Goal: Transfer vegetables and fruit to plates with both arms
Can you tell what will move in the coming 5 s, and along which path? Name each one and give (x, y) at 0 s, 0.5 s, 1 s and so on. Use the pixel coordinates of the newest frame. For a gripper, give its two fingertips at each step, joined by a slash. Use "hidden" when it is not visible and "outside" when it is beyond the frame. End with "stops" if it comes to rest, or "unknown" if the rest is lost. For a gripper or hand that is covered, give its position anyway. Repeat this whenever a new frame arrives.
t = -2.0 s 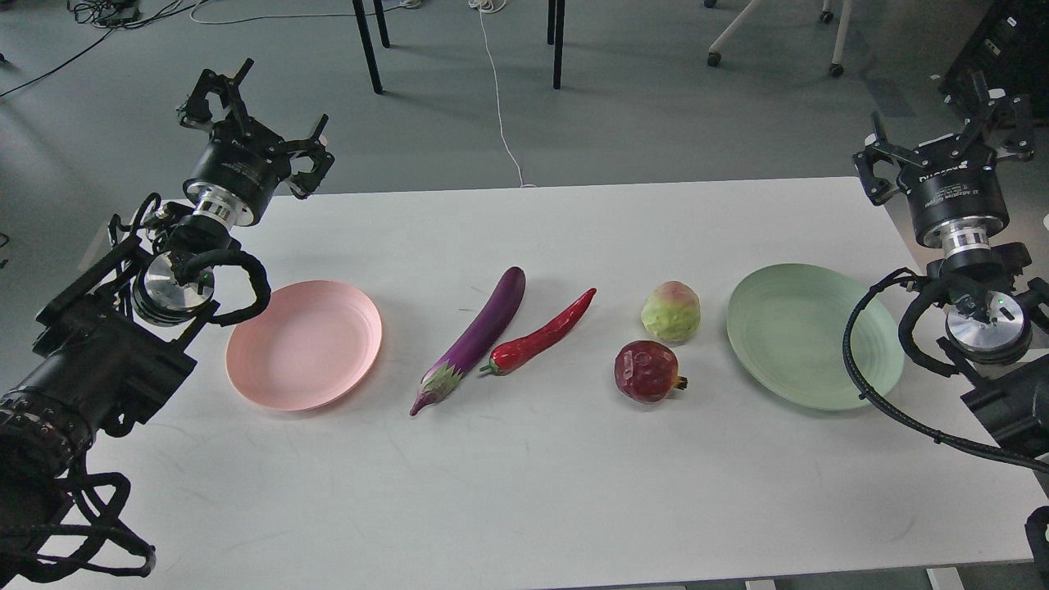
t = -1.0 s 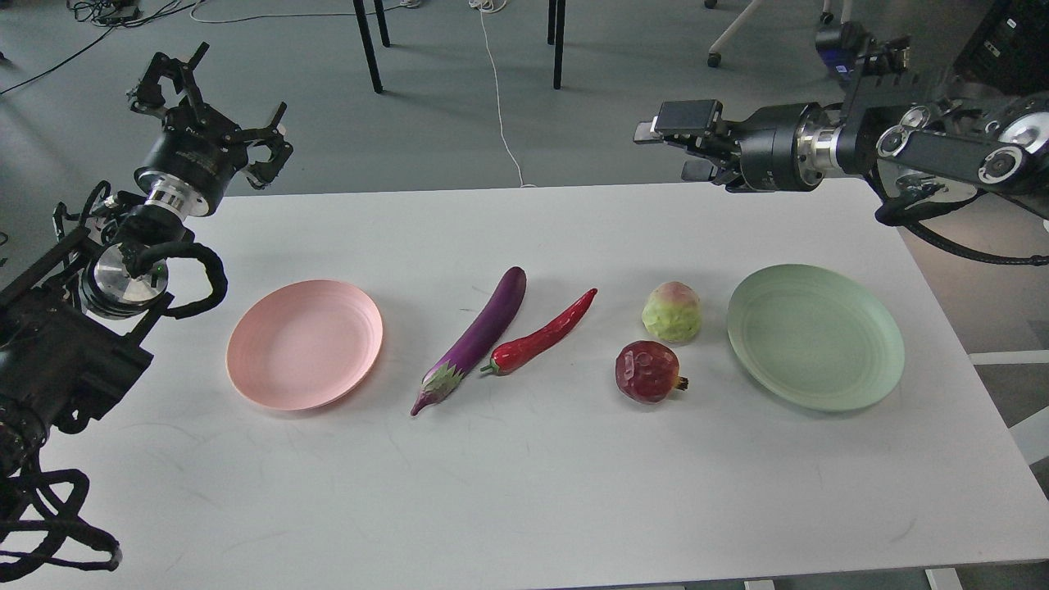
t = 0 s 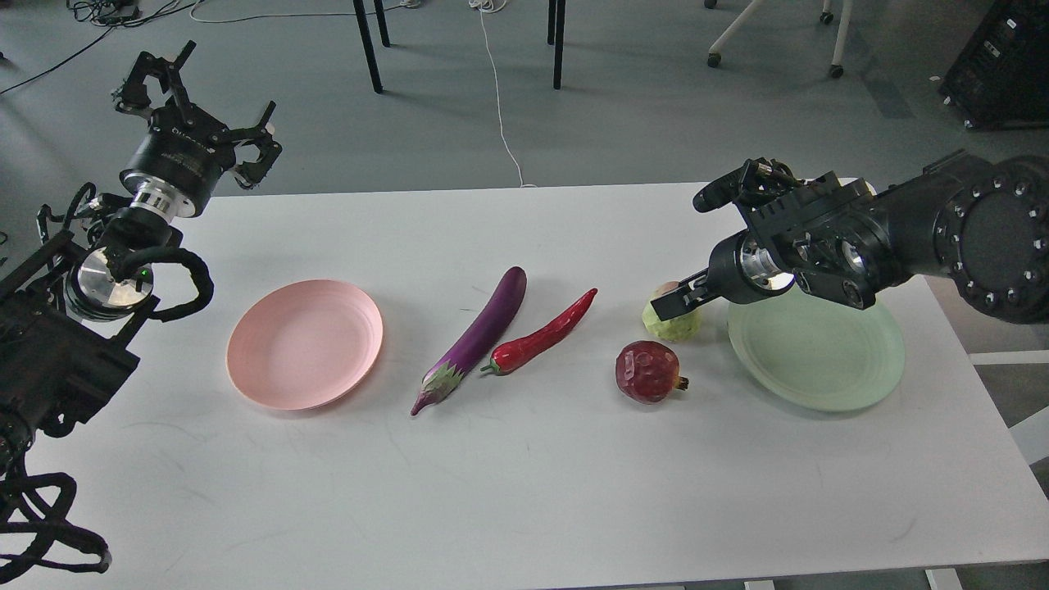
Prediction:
green-pink peach: (670, 313) (676, 308) (719, 271) (800, 298) (858, 331) stops
dark red pomegranate: (647, 372) (647, 372) (647, 372) (647, 372) (647, 372) (647, 372) (647, 372) (647, 372) (646, 334) (698, 312) (780, 333)
robot's left gripper: (186, 49)/(264, 100) (182, 49)/(260, 100) (179, 50)/(257, 100) (177, 49)/(255, 100) (167, 46)/(246, 97) (164, 47)/(243, 98) (138, 40)/(220, 93) (141, 53)/(222, 104) stops
robot's right gripper: (658, 309)/(707, 283) (660, 312)/(695, 295) (686, 260)/(721, 244) (821, 322)/(864, 309) (833, 323)/(893, 306) (682, 284)/(735, 262) (596, 369)/(639, 332) (629, 373)/(670, 333) (632, 366)/(659, 342) (717, 319)/(748, 298) (763, 343)/(811, 317)

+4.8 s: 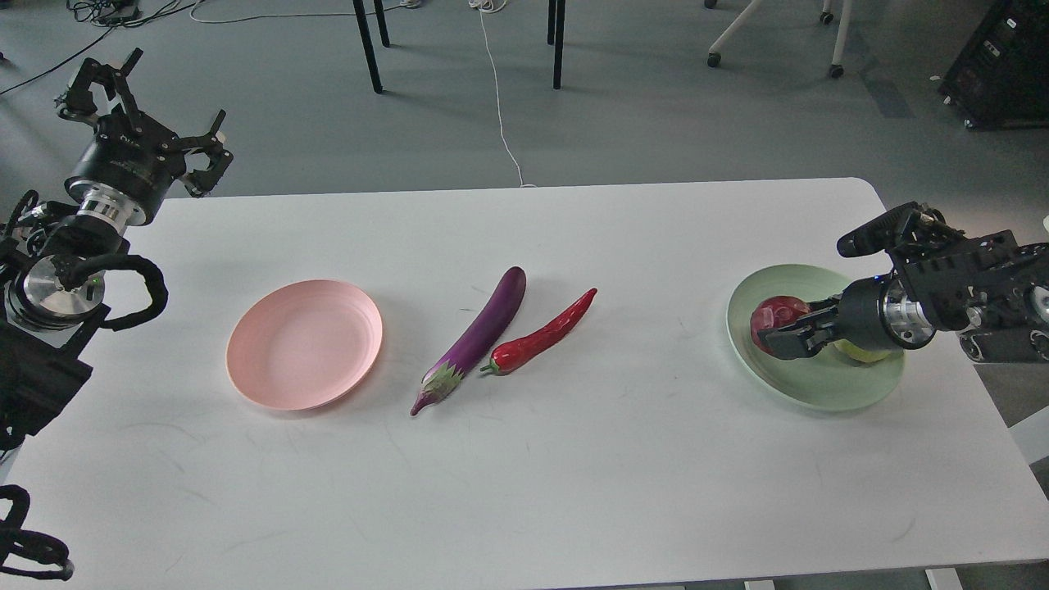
purple eggplant: (475, 339) (475, 339) (475, 339) (475, 339) (475, 339) (477, 339) (489, 337) (493, 333) (463, 308) (368, 292) (271, 330)
robot's left gripper: (132, 57)/(213, 108) (128, 53)/(209, 105) outside/(251, 71) (412, 27)/(394, 84) (478, 281)/(433, 252) (484, 326)/(444, 294) (506, 338)/(466, 309) (509, 338)/(486, 322) (495, 319)/(489, 315) (346, 287)/(338, 281) (291, 328)/(255, 313)
robot's right gripper: (764, 340)/(804, 318) (760, 320)/(812, 296) (714, 118)/(763, 126) outside/(808, 50) (1007, 51)/(910, 101) (992, 128)/(897, 167) (977, 134)/(884, 171) (976, 134)/(884, 171) (978, 128)/(885, 166) (985, 110)/(890, 150) (982, 101)/(887, 142)

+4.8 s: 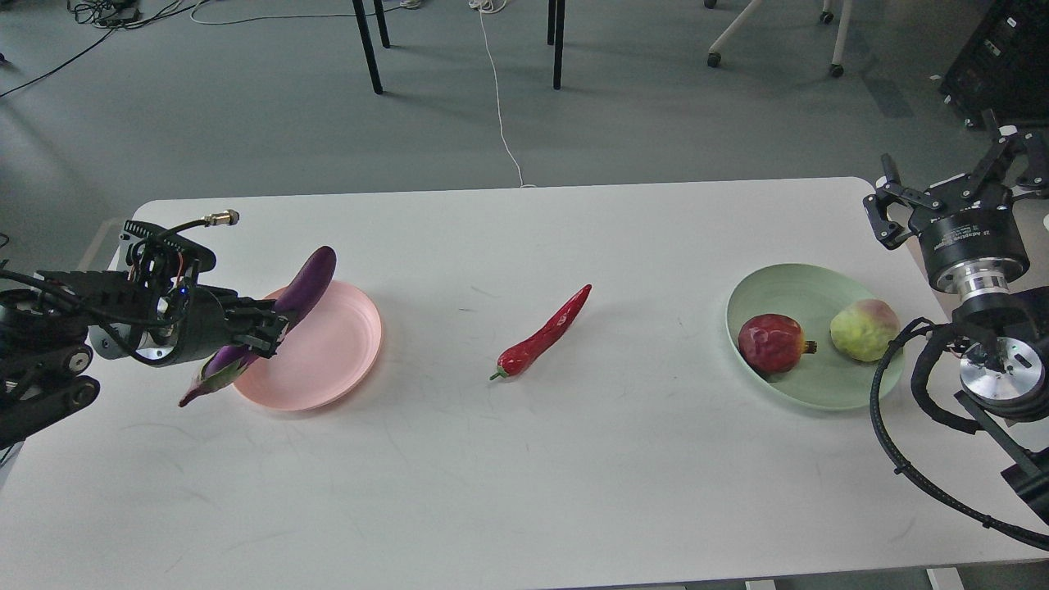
red chili pepper: (543, 338) (543, 338) (543, 338) (543, 338) (542, 338) (533, 324) (486, 312) (400, 333) (335, 350) stops
robot's left gripper: (289, 325)/(274, 318) (307, 324)/(260, 304) (453, 249)/(410, 220) (563, 332)/(528, 298) (538, 367)/(516, 336) (521, 360)/(517, 354) (428, 328)/(423, 321) (321, 365)/(296, 341) (360, 289)/(304, 272) (356, 82)/(355, 147) (262, 6)/(331, 67)
robot's right gripper: (980, 107)/(885, 147) (984, 102)/(888, 143) (997, 98)/(900, 140) (1047, 104)/(943, 145) outside/(945, 158) outside/(947, 159) outside/(947, 158) (1044, 117)/(939, 155) outside/(943, 142) outside/(963, 82) (969, 50)/(868, 87)

